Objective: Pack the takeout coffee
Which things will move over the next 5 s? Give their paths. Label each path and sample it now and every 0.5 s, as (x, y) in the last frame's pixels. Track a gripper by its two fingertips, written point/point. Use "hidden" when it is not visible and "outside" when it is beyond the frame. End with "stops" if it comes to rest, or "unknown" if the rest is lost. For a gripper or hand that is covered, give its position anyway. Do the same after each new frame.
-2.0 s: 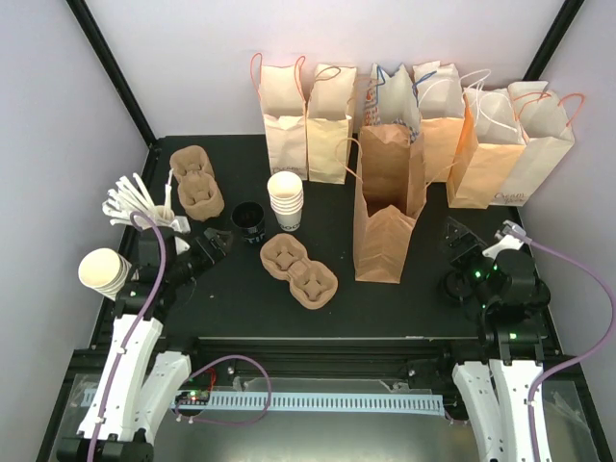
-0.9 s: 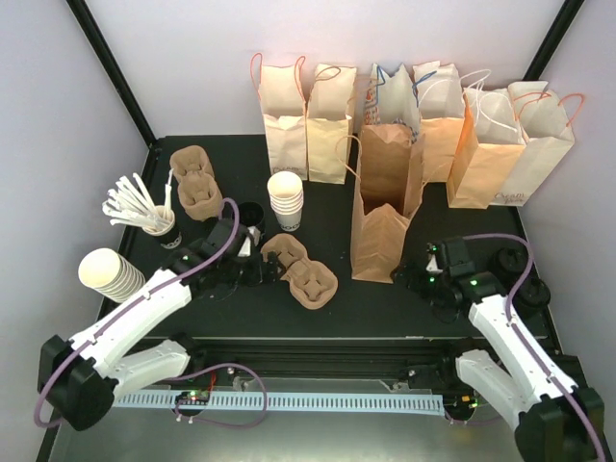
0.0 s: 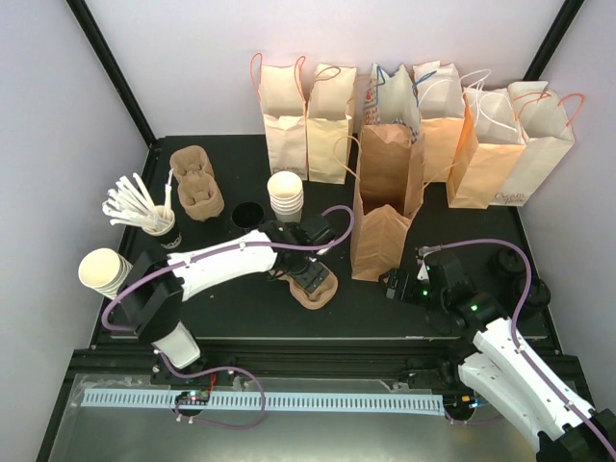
brown paper bag: (385, 202) (385, 202) (385, 202) (385, 202) (385, 202) (384, 201) (383, 200) (381, 199) (375, 198) stops
left gripper: (321, 285)/(311, 293) (316, 278)/(306, 287) (312, 272)/(302, 280) (312, 270)/(303, 278) (309, 269)/(301, 276) (304, 271)/(297, 276) stops
right gripper: (379, 284)/(381, 276) (379, 284)/(381, 276) (379, 285)/(381, 277) (378, 285)/(380, 277) (377, 285)/(379, 277) (371, 286)/(373, 277) (362, 287)/(364, 278) (354, 287)/(356, 277) (341, 285)/(342, 277) (335, 285)/(336, 277) (334, 284)/(335, 277)

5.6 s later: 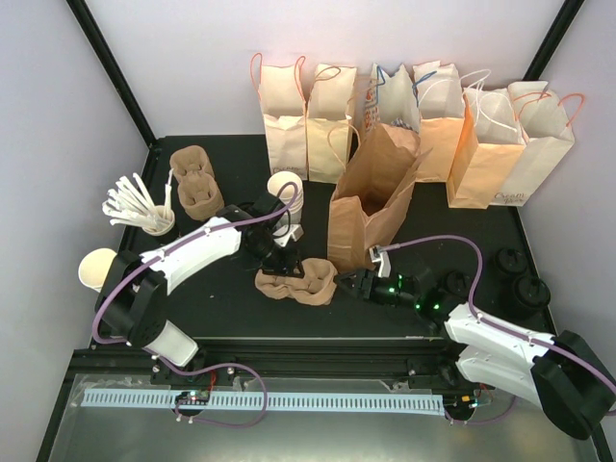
brown paper bag: (372, 197) (372, 198) (372, 198) (371, 199) (371, 199) (371, 200) (370, 200) (366, 197) (360, 195) stops
brown pulp cup carrier: (295, 280) (295, 279) (295, 280) (291, 275) (279, 263) (267, 251) (250, 244) (233, 247) (232, 256) (272, 277) (304, 296)
brown pulp cup carrier: (295, 283) (295, 286) (295, 289) (295, 289) (295, 289) (295, 289) (291, 287) (245, 273) (204, 259) stops
left gripper: (301, 275)/(295, 277) (300, 274)/(294, 276) (302, 277)/(295, 278) (298, 275)/(292, 278) (287, 262)/(282, 266) (275, 249)/(272, 255) (259, 242)/(257, 249) (241, 245)/(240, 252) (241, 254)/(240, 261) (279, 277)/(275, 281) (306, 282)/(300, 289)
right gripper: (333, 283)/(334, 277) (338, 288)/(339, 282) (340, 291)/(341, 284) (338, 293)/(339, 286) (336, 295)/(337, 289) (333, 297)/(334, 291) (326, 297)/(327, 291) (270, 290)/(272, 284) (270, 287)/(271, 278) (326, 284)/(327, 271) (358, 291)/(360, 275)

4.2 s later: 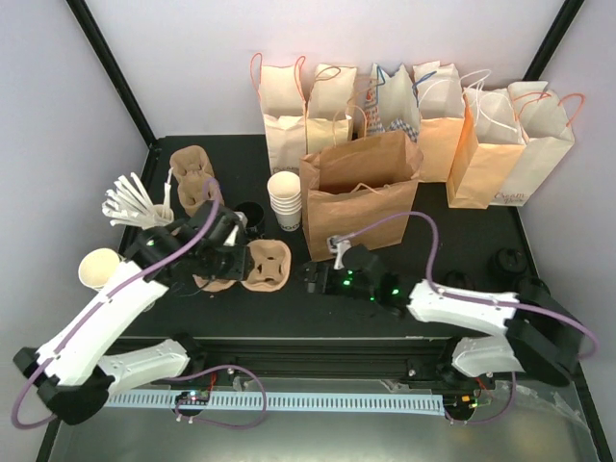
brown pulp cup carrier: (244, 264) (289, 286) (306, 302) (308, 306) (307, 305) (307, 304) (308, 299) (303, 273) (313, 209) (342, 149) (361, 141)
left gripper: (253, 262)/(252, 269) (296, 287)/(290, 290) (304, 269)/(300, 281) (277, 280)/(278, 290) (267, 283)/(269, 291) (268, 281)/(269, 288) (265, 275)/(266, 283) (264, 236)/(264, 250) (280, 190)/(280, 206) (314, 169)/(313, 183) (320, 176)/(318, 187)
right gripper: (295, 279)/(295, 270) (346, 287)/(348, 272) (356, 293)/(357, 277) (317, 302)/(319, 288) (301, 308)/(303, 295) (300, 308)/(303, 300) (302, 302)/(304, 296) (296, 276)/(299, 271) (305, 209)/(307, 204) (332, 147)/(334, 143) (347, 140)/(349, 135)

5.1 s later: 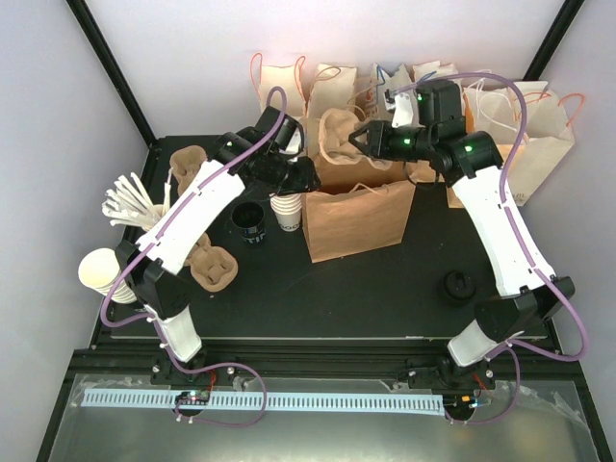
brown paper bag: (360, 196) (360, 208) (369, 222) (375, 231) (374, 231) (374, 230) (373, 232) (372, 242) (367, 256) (360, 261) (355, 263)
brown pulp cup carrier: (364, 141) (373, 176) (375, 203) (375, 221) (373, 225) (371, 229) (370, 237) (371, 251) (367, 265) (360, 273) (355, 275)
left gripper: (320, 177)/(318, 188) (315, 183)/(314, 192) (327, 211)/(326, 218) (336, 224)/(334, 229) (340, 212)/(337, 217) (343, 200)/(341, 205) (346, 193)/(344, 197) (347, 200)/(344, 205) (339, 213)/(336, 218) (329, 220)/(327, 225) (322, 221)/(317, 231)
right gripper: (348, 140)/(350, 135) (363, 176)/(365, 171) (369, 203)/(370, 197) (372, 222)/(372, 216) (370, 227)/(369, 222) (369, 233)/(367, 227) (369, 242)/(367, 236) (369, 257)/(366, 251) (363, 272)/(360, 267) (354, 285)/(350, 280) (349, 290)/(344, 286)

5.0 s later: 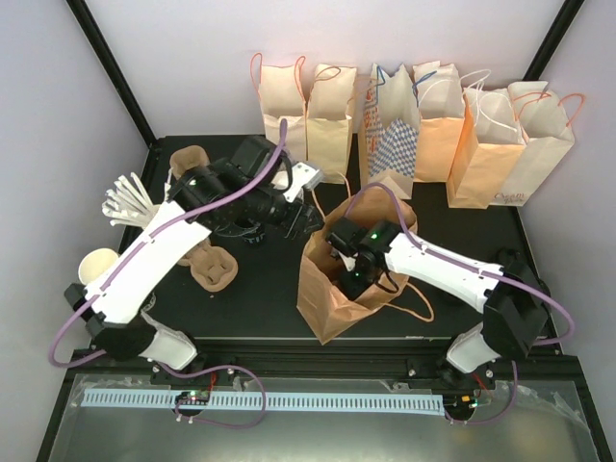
brown paper bag: (355, 264) (353, 263) (350, 262) (348, 261) (349, 262) (349, 265) (349, 269) (346, 274) (346, 274) (345, 271) (345, 266)
brown pulp cup carrier: (355, 275) hidden hidden hidden hidden hidden hidden (350, 284) (349, 285) (347, 287) hidden
left gripper: (321, 221)/(317, 231) (365, 282)/(356, 292) (389, 316)/(380, 326) (394, 322)/(386, 332) (395, 321)/(387, 331) (402, 311)/(391, 322) (421, 301)/(403, 315) (352, 225)/(345, 243) (316, 238)/(309, 254) (312, 241)/(305, 255) (309, 239)/(301, 249)

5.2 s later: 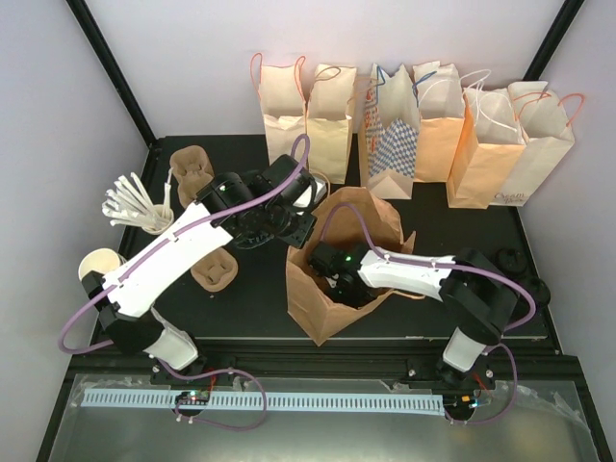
brown paper bag: (346, 263) (342, 259) (338, 257) (353, 233) (365, 210) (369, 200) stops
white paper cup: hidden hidden hidden (286, 191) (286, 191) (286, 191) (286, 191) (286, 191) (286, 190) (284, 184) (281, 171)
left gripper: (307, 237)/(300, 245) (301, 229)/(295, 237) (301, 226)/(295, 233) (317, 203)/(312, 209) (320, 175)/(317, 183) (312, 150)/(310, 164) (295, 160)/(293, 173) (276, 180)/(274, 190) (272, 186)/(271, 191) (268, 179)/(267, 184) (263, 169)/(262, 174)
right gripper: (345, 300)/(338, 295) (341, 295)/(328, 283) (326, 280)/(312, 256) (361, 229)/(353, 200) (383, 203)/(379, 171) (390, 195)/(387, 163) (400, 206)/(396, 175) (411, 221)/(406, 193) (413, 222)/(408, 194) (411, 222)/(406, 194) (404, 227)/(399, 200)

